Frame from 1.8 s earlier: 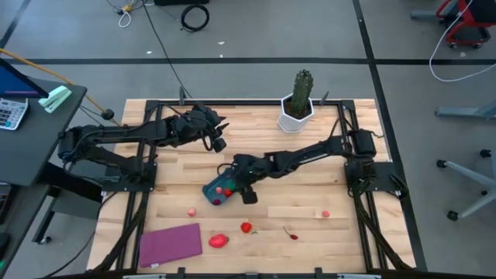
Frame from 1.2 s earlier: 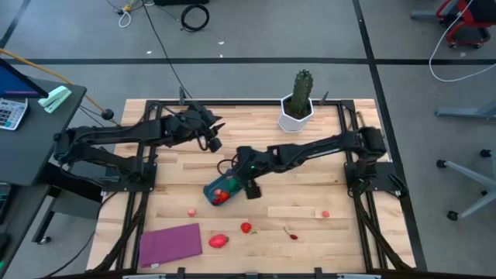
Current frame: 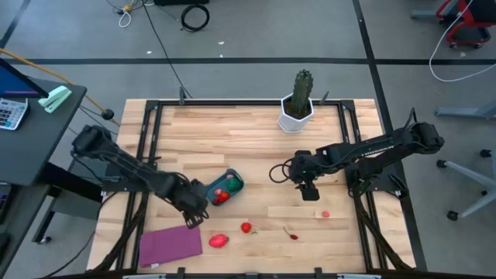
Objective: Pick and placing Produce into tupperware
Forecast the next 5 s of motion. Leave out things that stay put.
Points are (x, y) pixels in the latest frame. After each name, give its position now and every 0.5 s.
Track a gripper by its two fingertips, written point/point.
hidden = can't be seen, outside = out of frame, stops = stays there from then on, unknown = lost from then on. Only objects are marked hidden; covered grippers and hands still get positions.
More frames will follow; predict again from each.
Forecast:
robot's left gripper: (192, 208)/(195, 213) (190, 206)/(194, 215) (188, 208)/(192, 216) (198, 211)/(198, 213) (218, 186)/(219, 189) (217, 185)/(218, 195) (227, 193)/(227, 203) (234, 205)/(234, 214) (235, 211)/(236, 221) stops
robot's right gripper: (295, 188)/(294, 176) (294, 188)/(293, 176) (294, 188)/(293, 177) (294, 188)/(293, 177) (294, 187)/(293, 177) (292, 187)/(291, 177) (298, 207)/(295, 197) (324, 216)/(326, 206) (327, 218)/(329, 208) (324, 216)/(326, 206) (322, 212)/(322, 209)

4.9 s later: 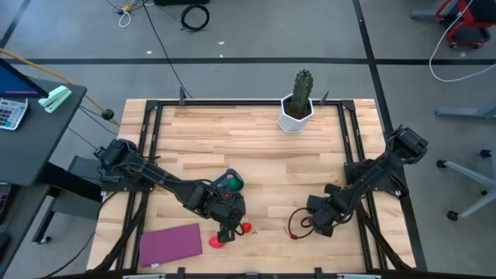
robot's left gripper: (237, 212)/(237, 222) (232, 200)/(232, 208) (224, 172)/(224, 178) (222, 166)/(223, 170) (222, 166)/(223, 170) (218, 182)/(219, 186) (222, 235)/(222, 239) (218, 240)/(220, 251) (214, 237)/(216, 248) (217, 237)/(219, 249) (221, 238)/(223, 250)
robot's right gripper: (322, 213)/(323, 209) (294, 204)/(295, 201) (250, 180)/(250, 176) (224, 185)/(224, 181) (225, 187)/(226, 177) (282, 180)/(284, 171) (301, 184)/(303, 177) stops

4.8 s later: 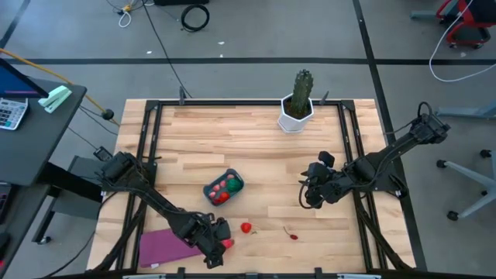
pink toy dragon fruit: (224, 244) (226, 242) (226, 238) hidden hidden hidden hidden hidden (219, 192) stops
robot's left gripper: (219, 237)/(222, 249) (222, 235)/(224, 249) (226, 230)/(228, 244) (228, 231)/(229, 244) (222, 190)/(224, 204) (218, 185)/(220, 197) (215, 186)/(217, 200) (221, 186)/(224, 200) (226, 217)/(228, 232) (239, 222)/(238, 235) (254, 224)/(251, 236)
robot's right gripper: (299, 181)/(301, 174) (299, 181)/(301, 174) (299, 181)/(301, 175) (299, 181)/(301, 175) (299, 181)/(301, 174) (299, 181)/(301, 174) (299, 181)/(301, 175) (299, 181)/(301, 175) (300, 199)/(300, 193) (300, 224)/(301, 217) (299, 223)/(300, 216)

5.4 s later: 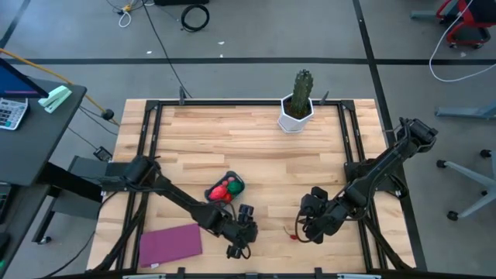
robot's left gripper: (255, 228)/(252, 240) (256, 225)/(256, 227) (252, 206)/(252, 206) (237, 189)/(237, 189) (236, 184)/(237, 191) (244, 182)/(246, 191) (257, 172)/(260, 182) (245, 140)/(248, 148) (216, 115)/(219, 118) stops
robot's right gripper: (298, 222)/(300, 215) (298, 222)/(300, 215) (299, 222)/(299, 215) (298, 221)/(299, 214) (300, 227)/(300, 219) (295, 240)/(294, 228) (291, 241)/(291, 231) (290, 234)/(290, 233) (253, 205)/(253, 204) (229, 186)/(229, 184) (228, 185)/(228, 181)

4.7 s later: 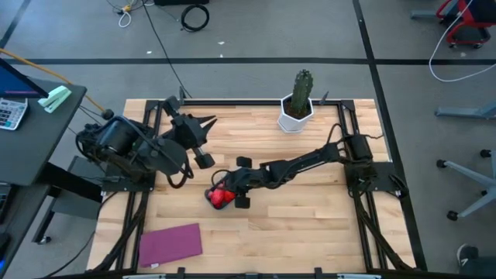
robot's left gripper: (215, 116)/(217, 119) (215, 117)/(216, 119) (191, 118)/(191, 119) (158, 124)/(159, 125) (207, 178)/(207, 181) (195, 143)/(196, 145) (192, 161)/(192, 163) (194, 161)/(194, 163) (195, 163)/(196, 165) (197, 167)/(197, 168) (197, 168)/(197, 170)
robot's right gripper: (228, 186)/(229, 184) (227, 184)/(227, 177) (274, 169)/(273, 160) (322, 168)/(321, 159) (336, 172)/(332, 164) (346, 170)/(341, 161) (326, 176)/(323, 168) (314, 178)/(311, 170) stops

